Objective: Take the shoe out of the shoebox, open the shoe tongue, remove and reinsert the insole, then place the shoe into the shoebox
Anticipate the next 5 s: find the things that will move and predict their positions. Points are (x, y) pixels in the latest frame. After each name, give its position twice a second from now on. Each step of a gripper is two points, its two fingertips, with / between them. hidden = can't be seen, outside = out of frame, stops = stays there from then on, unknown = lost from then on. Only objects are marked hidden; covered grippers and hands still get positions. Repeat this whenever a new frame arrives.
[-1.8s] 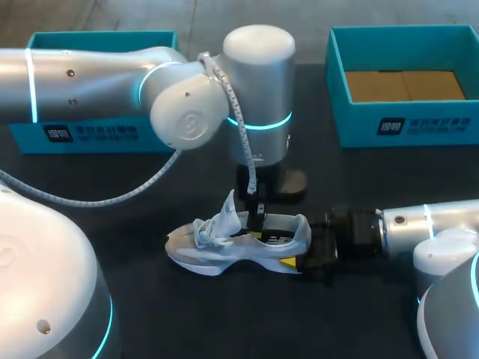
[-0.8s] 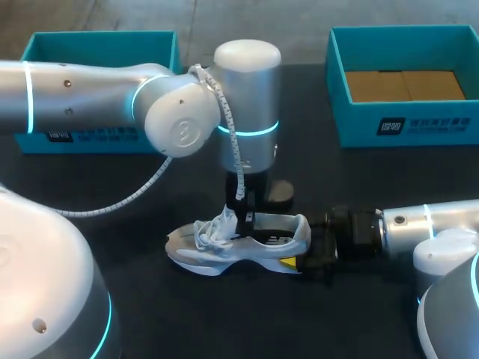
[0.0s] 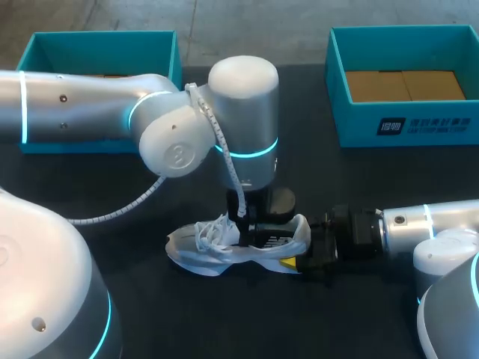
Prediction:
robot's left gripper: (249, 247)/(248, 254) (252, 241)/(251, 249) (255, 233)/(255, 239) (259, 230)/(259, 231) (250, 228)/(249, 228) (253, 239)/(253, 240) (255, 247)/(255, 247) (254, 250)/(254, 250) (252, 254)/(252, 256) (253, 247)/(252, 257) (253, 237)/(252, 248)

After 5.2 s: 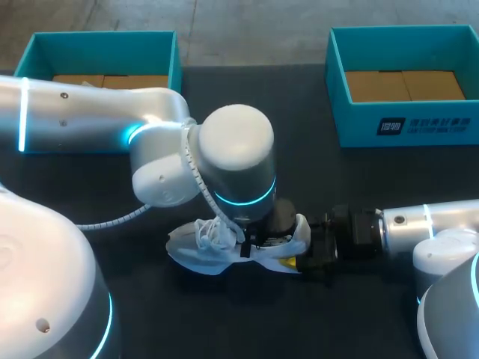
blue and black insole: (241, 245) (241, 242) (240, 239) (240, 237) (241, 237) (244, 235) (247, 234) (249, 234) stops
robot's left gripper: (253, 235)/(251, 245) (253, 233)/(253, 236) (254, 228)/(253, 231) (248, 223)/(248, 226) (254, 230)/(254, 233) (260, 227)/(260, 229) (264, 221)/(264, 224) (267, 213)/(267, 224) (266, 215)/(265, 231) (271, 216)/(270, 234) (273, 221)/(273, 241)

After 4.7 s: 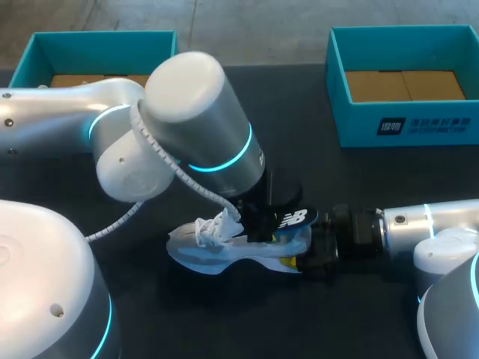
robot's left gripper: (271, 219)/(271, 238) (275, 222)/(275, 241) (277, 222)/(279, 241) (278, 219)/(280, 238) (281, 217)/(283, 235) (282, 213)/(285, 230) (282, 210)/(285, 227) (282, 216)/(285, 232) (283, 217)/(287, 233) (285, 215)/(289, 228) (287, 218)/(288, 221)

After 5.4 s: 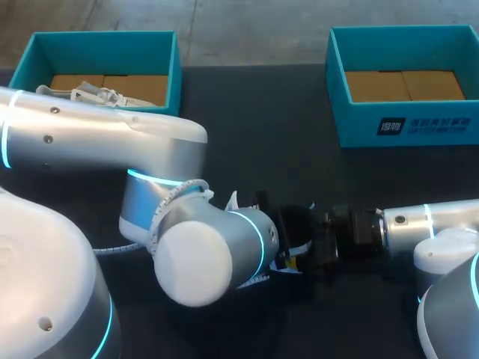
blue and black insole: (251, 233) (260, 230) (274, 224) (291, 218) (307, 210) (311, 186) (314, 178) (313, 167) (314, 149) (315, 129) (306, 111)
robot's left gripper: (287, 220)/(288, 223) (295, 214)/(296, 217) (307, 209)/(308, 212) (325, 203)/(327, 206) (344, 189)/(345, 191) (356, 163)/(357, 165) (354, 161)/(355, 163) (353, 144)/(354, 145) (356, 124)/(357, 126) (353, 102)/(354, 104) (338, 80)/(339, 82)

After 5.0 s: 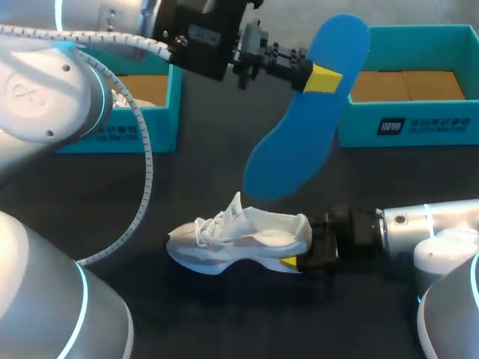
blue and black insole: (306, 111) (279, 128) (255, 129) (236, 129) (214, 138) (203, 145) stops
robot's left gripper: (338, 80)/(339, 82) (307, 94)/(307, 96) (273, 92)/(273, 93) (255, 89)/(255, 90) (225, 93)/(224, 94) (213, 101)/(212, 101) stops
robot's right gripper: (280, 260)/(282, 231) (280, 260)/(282, 231) (280, 260)/(282, 231) (280, 260)/(282, 231) (280, 260)/(282, 231) (280, 260)/(282, 231) (277, 261)/(278, 231) (275, 256)/(275, 222) (286, 259)/(284, 223) (299, 253)/(296, 216) (302, 245)/(300, 207)

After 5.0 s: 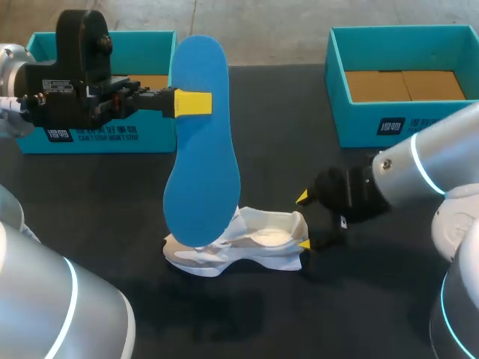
white sneaker: (237, 242) (237, 242) (237, 242) (237, 242) (237, 242) (237, 242) (237, 242) (237, 242) (237, 242) (237, 241) (237, 228)
robot's right gripper: (302, 245)/(300, 207) (301, 240)/(299, 201) (296, 237)/(293, 199) (291, 236)/(288, 199) (283, 239)/(280, 202) (275, 230)/(273, 193) (264, 225)/(261, 189) (264, 233)/(261, 198) (267, 232)/(266, 211) (269, 224)/(269, 223) (272, 214)/(272, 213)

